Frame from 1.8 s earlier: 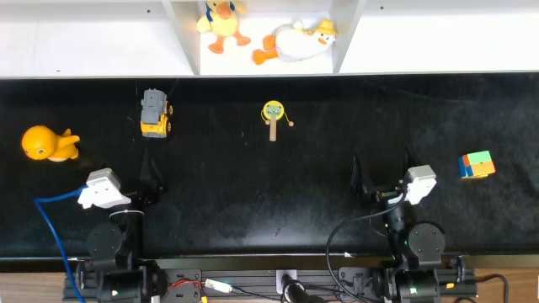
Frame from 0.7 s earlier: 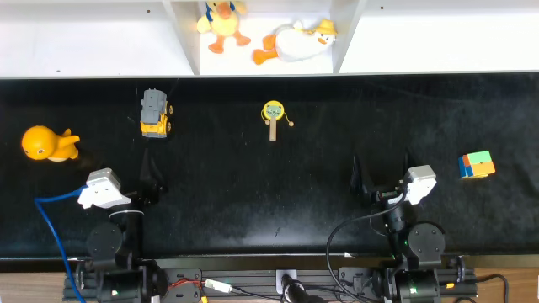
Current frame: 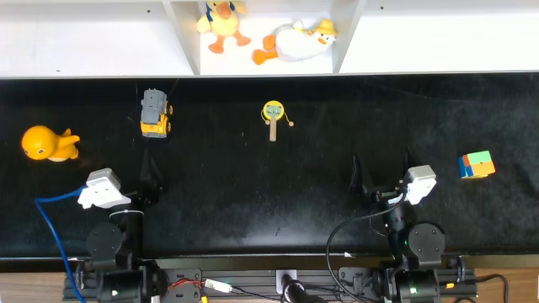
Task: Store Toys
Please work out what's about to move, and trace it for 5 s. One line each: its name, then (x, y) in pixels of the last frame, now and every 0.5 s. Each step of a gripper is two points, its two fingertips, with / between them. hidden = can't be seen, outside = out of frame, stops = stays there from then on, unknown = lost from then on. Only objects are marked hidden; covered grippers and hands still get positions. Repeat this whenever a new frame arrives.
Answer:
orange dinosaur toy: (50, 144) (50, 144) (50, 144) (50, 144) (50, 144) (50, 144) (49, 144) (47, 144) (38, 119) (39, 72) (47, 46)
robot's left gripper: (106, 162)/(146, 151) (81, 171)/(126, 156) outside/(56, 117) outside/(25, 146) (9, 182)/(51, 157) (19, 166)/(62, 151) (25, 152)/(61, 143) (30, 148)/(49, 144) (20, 131)/(35, 126) (26, 70)/(42, 67) (34, 46)/(50, 43)

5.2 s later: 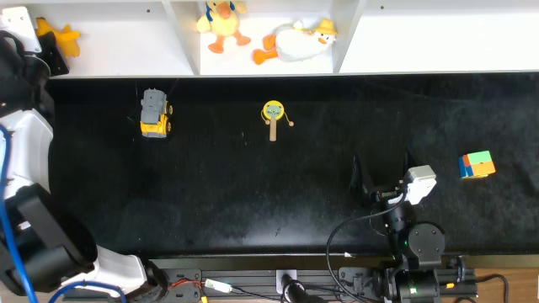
orange dinosaur toy: (51, 38) (51, 35) (52, 31) stops
robot's left gripper: (35, 39)/(50, 37) (38, 32)/(53, 30) (30, 33)/(63, 28) (21, 28)/(65, 22) (23, 32)/(68, 25) (13, 55)/(61, 44) (60, 90)/(107, 88) (121, 105)/(164, 109) (136, 114)/(174, 114) (146, 116)/(168, 115) (145, 117)/(168, 116)

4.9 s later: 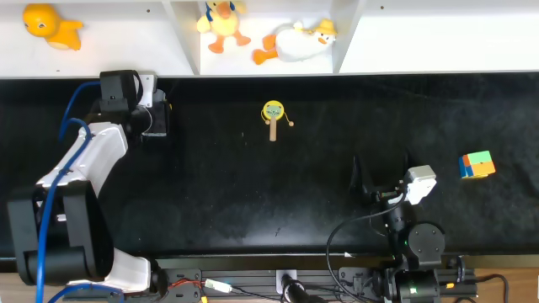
grey and yellow toy truck: (155, 114) (148, 87) (142, 61) (140, 45) (144, 45) stops
robot's left gripper: (146, 115)/(168, 114) (123, 87)/(149, 87) (124, 57)/(150, 57) (129, 43)/(154, 43) (132, 44)/(157, 44) (130, 43)/(159, 42) (126, 45)/(166, 44) (99, 69)/(147, 67) (97, 139)/(148, 137) (104, 150)/(153, 147) (105, 153)/(152, 149)

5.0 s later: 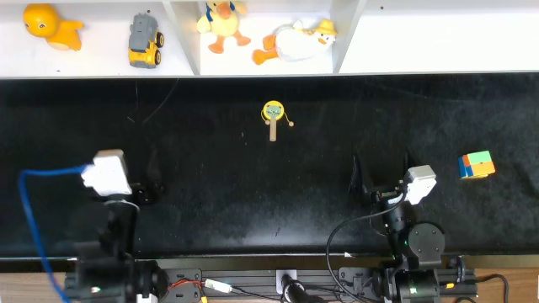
robot's right gripper: (357, 155)/(400, 149) (357, 155)/(400, 149) (357, 155)/(400, 149) (357, 155)/(400, 149) (357, 155)/(400, 149) (357, 154)/(399, 146) (348, 129)/(394, 112) (283, 126)/(321, 101) (255, 140)/(293, 127) (254, 143)/(292, 139) (258, 136)/(280, 134)

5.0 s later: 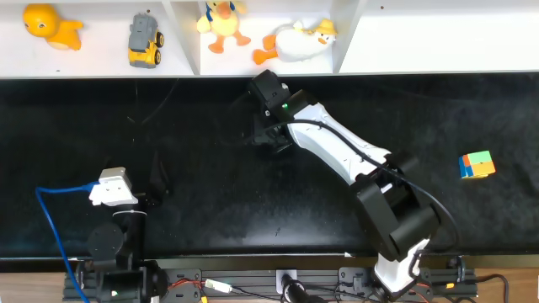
yellow rattle drum: hidden hidden hidden hidden (391, 93) (390, 69) (389, 45) (387, 33) stops
robot's right gripper: (258, 136)/(280, 134) (267, 137)/(271, 136) (276, 146)/(276, 146) (306, 143)/(306, 143) (395, 114)/(395, 114) (398, 77)/(398, 77) (386, 57)/(386, 57) (369, 55)/(398, 53) (372, 71)/(411, 78) (413, 115)/(451, 148) (442, 141)/(474, 184)

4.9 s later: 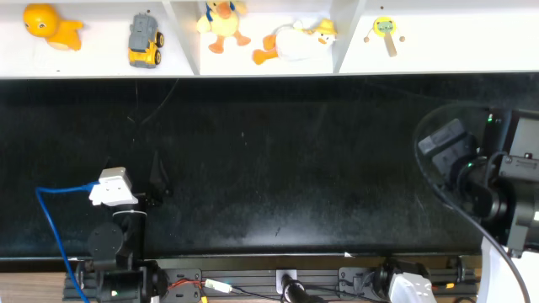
multicoloured puzzle cube: hidden (477, 165) (477, 165) (477, 165) (477, 165) (475, 163) (474, 162) (497, 126) (519, 91) (510, 55) (479, 24)
robot's right gripper: (432, 142)/(466, 184) (487, 147)/(502, 193) (487, 155)/(502, 197) (482, 151)/(498, 190) (471, 143)/(487, 180) (466, 148)/(478, 173) (467, 156)/(475, 170) (475, 152)/(484, 167) (518, 89)/(537, 96) (496, 51)/(513, 50) (466, 24)/(484, 20)

